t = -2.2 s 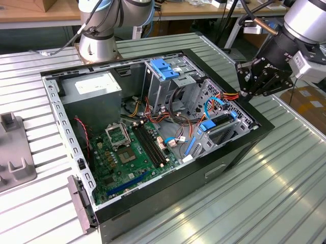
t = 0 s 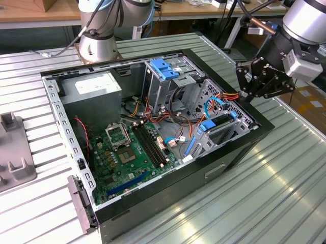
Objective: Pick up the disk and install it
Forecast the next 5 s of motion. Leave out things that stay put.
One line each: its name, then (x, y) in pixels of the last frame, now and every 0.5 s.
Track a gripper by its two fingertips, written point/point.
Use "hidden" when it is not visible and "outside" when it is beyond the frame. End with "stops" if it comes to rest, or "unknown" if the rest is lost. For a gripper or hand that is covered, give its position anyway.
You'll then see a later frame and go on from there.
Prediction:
gripper: (244, 102)/(244, 102) (244, 102)/(244, 102) (242, 101)/(242, 101) (240, 100)/(240, 100) (239, 100)/(241, 101) (234, 98)/(247, 102) (233, 97)/(246, 102) (231, 94)/(244, 98) (232, 92)/(245, 96) stops

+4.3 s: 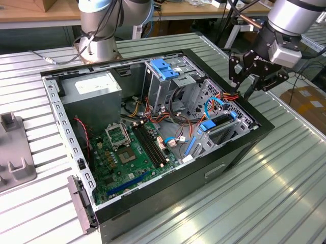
gripper: (233, 92)/(246, 96) (234, 93)/(246, 97) (234, 94)/(246, 97) (234, 94)/(246, 98) (235, 94)/(244, 97) (238, 95)/(241, 96) (238, 95)/(241, 96) (238, 95)/(241, 96) (238, 93)/(241, 94) (238, 93)/(241, 94) (240, 96)/(243, 97)

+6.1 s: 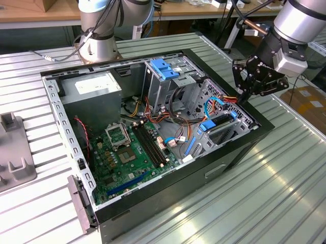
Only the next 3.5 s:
multicolored power cable with black connectors: (226, 99) (226, 99) (226, 100) (225, 100) (223, 101) (221, 101) stops
gripper: (240, 99)/(242, 100) (240, 99)/(242, 100) (239, 100)/(242, 101) (238, 100)/(241, 101) (237, 101)/(239, 102) (234, 102)/(237, 103) stops

